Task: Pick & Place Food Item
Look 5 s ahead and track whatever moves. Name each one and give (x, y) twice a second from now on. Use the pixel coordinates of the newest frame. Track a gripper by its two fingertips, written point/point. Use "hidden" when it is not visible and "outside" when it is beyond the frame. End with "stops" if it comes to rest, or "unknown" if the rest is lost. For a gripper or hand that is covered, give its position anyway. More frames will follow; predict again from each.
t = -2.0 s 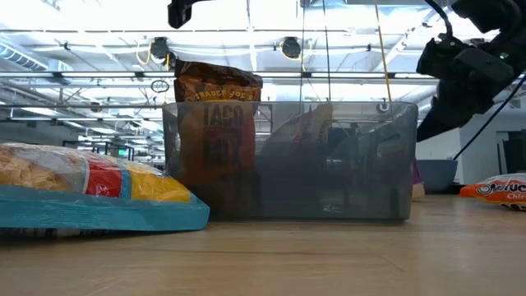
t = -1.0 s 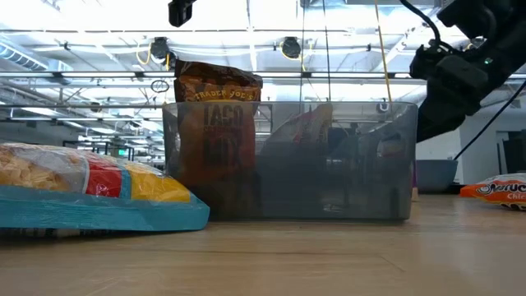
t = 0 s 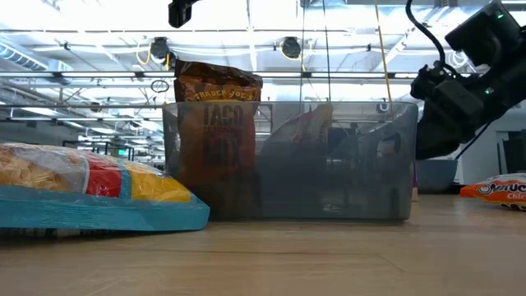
spice jar with purple label: (402, 164) (402, 164) (396, 151) (372, 90) (352, 23) (358, 8) (360, 5) (361, 1) (359, 1) stops
robot's left gripper: outside outside outside outside outside outside outside outside outside (360, 4)/outside outside
robot's right gripper: (395, 153)/(397, 162) (389, 162)/(391, 168) (389, 160)/(389, 165) (363, 87)/(361, 102) (344, 1)/(339, 27) outside/(345, 12) outside/(348, 0) outside outside/(346, 0) stops

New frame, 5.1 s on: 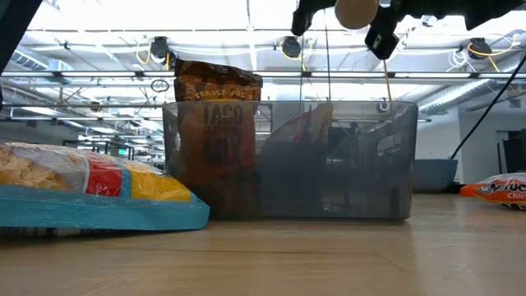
spice jar with purple label: (357, 4) (357, 3) (338, 0) hidden hidden hidden hidden (336, 16) (345, 56) (352, 79) (358, 74)
robot's left gripper: outside outside outside outside outside outside outside outside (331, 47)/(361, 23) (336, 56)/(368, 34) (343, 53)/(375, 29)
robot's right gripper: outside/(346, 2) outside/(344, 9) outside/(341, 14) outside/(351, 35) (364, 5)/(355, 47) (375, 12)/(364, 61) (372, 22)/(366, 71) (377, 7)/(370, 60) outside/(381, 48) outside/(394, 52) outside/(395, 57)

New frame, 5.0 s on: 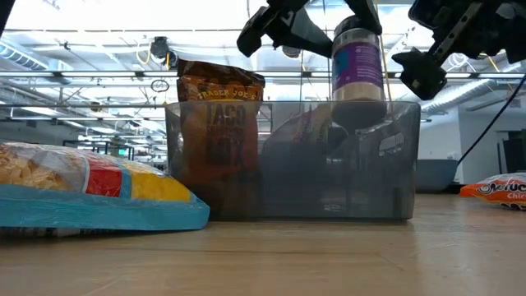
spice jar with purple label: (358, 74) (365, 62) (371, 52) (372, 52) (373, 50) (371, 47) (351, 56) (312, 74) (288, 107) (281, 131) (283, 138)
robot's left gripper: (343, 53)/(375, 29) (345, 45)/(377, 22) (350, 35)/(381, 9) (351, 34)/(382, 9) (353, 42)/(390, 9) (347, 9)/outside outside outside outside outside outside
robot's right gripper: outside/(395, 57) (389, 23)/(361, 77) (367, 20)/(343, 74) (361, 22)/(343, 63) (362, 26)/(347, 58) (361, 24)/(346, 55) (344, 29)/(330, 57) (302, 49)/(291, 71) (270, 89)/(264, 105) (264, 123)/(261, 133) (266, 131)/(263, 140)

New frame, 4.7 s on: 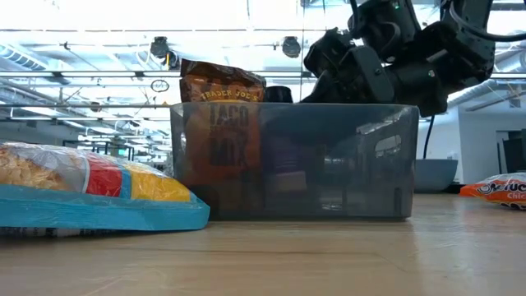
spice jar with purple label: (283, 138) (283, 138) (288, 151) (291, 151) (297, 151) stops
robot's left gripper: outside outside outside outside outside outside outside outside (49, 58)/(74, 11) (11, 164)/(48, 118) (26, 189)/(63, 146)
robot's right gripper: (266, 131)/(263, 140) (267, 130)/(263, 141) (267, 129)/(262, 141) (288, 105)/(279, 121) outside/(310, 23) outside outside outside outside outside/(317, 3) outside/(313, 7)

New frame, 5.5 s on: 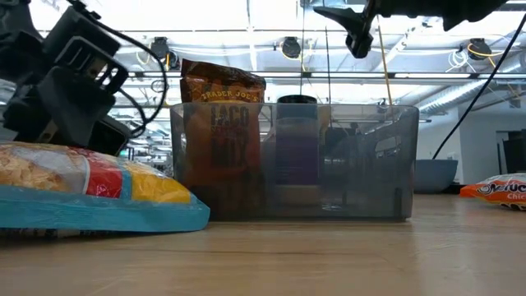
teal and yellow ramen packet: (90, 188) (92, 188) (94, 188) (87, 187) (80, 174) (114, 122) (156, 55) (209, 39) (246, 54) (250, 83) (250, 105)
robot's left gripper: (37, 200)/(77, 149) (65, 207)/(96, 159) (97, 190)/(105, 176) (97, 171)/(97, 170) (85, 141)/(85, 140) (125, 81)/(125, 80) (156, 18)/(156, 18) outside (254, 28)/(254, 28) (265, 58)/(265, 58) (252, 71)/(252, 71)
robot's right gripper: outside/(313, 8) outside/(314, 16) outside/(314, 16) outside/(314, 16) outside/(315, 22) outside/(316, 23) outside/(315, 23) outside/(319, 32) outside/(358, 9) outside/(382, 20) outside/(383, 21)

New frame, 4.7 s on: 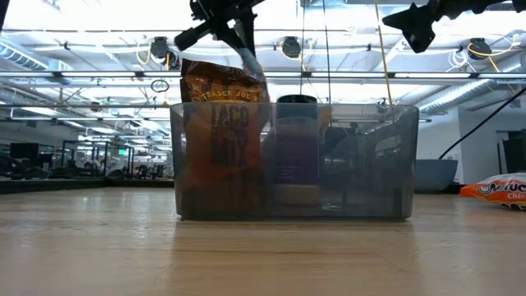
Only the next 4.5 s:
teal and yellow ramen packet: (252, 95) (249, 112) (250, 126) (252, 136) (252, 145) (251, 151) (253, 156) stops
robot's left gripper: (256, 65)/(256, 65) (253, 77)/(253, 77) (263, 100)/(263, 100) (270, 100)/(270, 100) (265, 120)/(265, 120) (267, 121)/(268, 120) (269, 119)/(277, 114) (265, 97)/(279, 86) (257, 21)/(268, 5) outside
robot's right gripper: outside/(382, 21) outside/(383, 21) (397, 1)/(385, 27) (396, 2)/(384, 28) (396, 2)/(384, 28) (394, 5)/(383, 31) (392, 13)/(382, 40) (392, 13)/(382, 40) (392, 14)/(382, 41) (363, 44)/(362, 63)

